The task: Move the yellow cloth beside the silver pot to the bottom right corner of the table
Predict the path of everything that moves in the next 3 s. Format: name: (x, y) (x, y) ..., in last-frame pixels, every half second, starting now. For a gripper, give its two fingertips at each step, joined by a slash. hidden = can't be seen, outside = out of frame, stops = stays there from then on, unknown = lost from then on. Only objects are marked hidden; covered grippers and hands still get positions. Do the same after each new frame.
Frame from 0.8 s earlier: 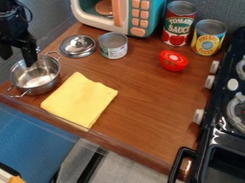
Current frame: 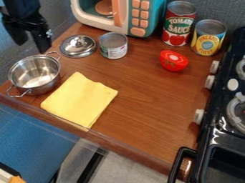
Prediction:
yellow cloth: (79, 101) (79, 101) (79, 101) (103, 106) (128, 112) (143, 116) (154, 119)
black robot gripper: (21, 45)/(42, 53) (46, 76)/(67, 87) (58, 92)/(80, 105) (82, 100)/(106, 113) (106, 108)/(132, 121) (121, 114)/(149, 126) (131, 118)/(160, 128)

